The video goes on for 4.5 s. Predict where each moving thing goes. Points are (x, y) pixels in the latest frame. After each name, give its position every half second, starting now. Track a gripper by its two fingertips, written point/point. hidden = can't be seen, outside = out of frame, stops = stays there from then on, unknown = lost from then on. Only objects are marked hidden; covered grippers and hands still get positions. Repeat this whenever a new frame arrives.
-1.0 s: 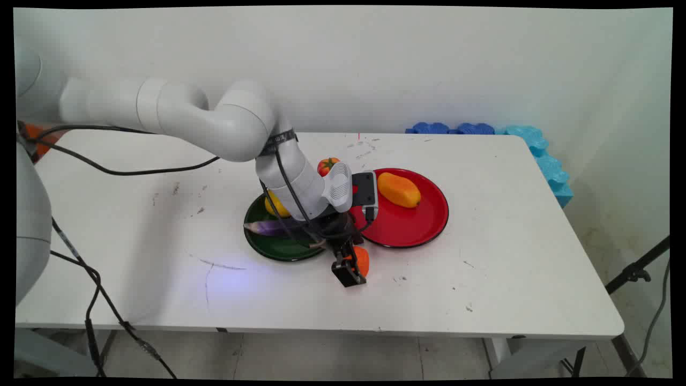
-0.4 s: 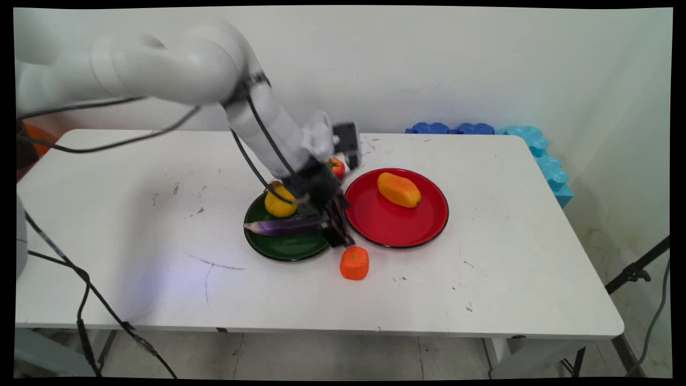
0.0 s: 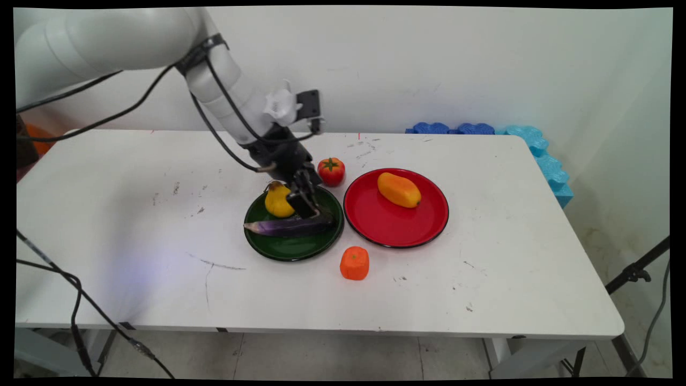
purple eggplant: (290, 226) (290, 226) (290, 227) (290, 228) (289, 229) (308, 221) (326, 213) (344, 229) (355, 271) (359, 289)
robot gripper: (312, 217)/(318, 206) (297, 225)/(301, 208) (292, 230)/(296, 213) (290, 234)/(293, 219) (287, 238)/(290, 225) (308, 229)/(311, 217) (329, 220)/(331, 208) (350, 238)/(352, 225) (363, 282)/(363, 268) (369, 302)/(367, 287)

